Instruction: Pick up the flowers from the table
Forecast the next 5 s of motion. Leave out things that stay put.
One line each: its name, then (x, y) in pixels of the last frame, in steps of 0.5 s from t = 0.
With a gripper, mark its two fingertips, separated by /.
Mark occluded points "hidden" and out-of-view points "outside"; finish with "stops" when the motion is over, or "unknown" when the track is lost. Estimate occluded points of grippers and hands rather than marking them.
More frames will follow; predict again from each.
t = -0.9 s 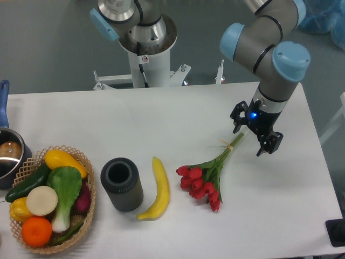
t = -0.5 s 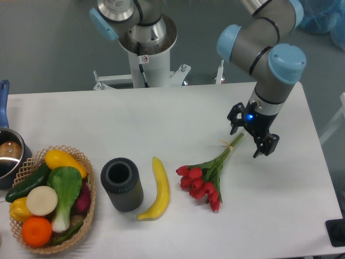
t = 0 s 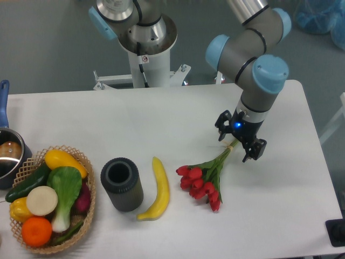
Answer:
gripper: (244, 159)/(222, 140) (237, 169)/(216, 150) (229, 168)/(208, 149) (227, 170)/(206, 153) (226, 171)/(205, 154) (225, 171)/(205, 155) (220, 169)/(205, 157) (218, 169)/(206, 158) (216, 168)/(207, 160) stops

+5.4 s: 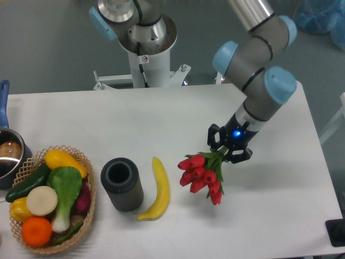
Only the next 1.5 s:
red tulip bouquet: (208, 168) (210, 151) (198, 120) (193, 104)
gripper: (219, 164)/(210, 157) (220, 150)/(209, 142) (201, 135)/(188, 126) (188, 129)/(175, 118)

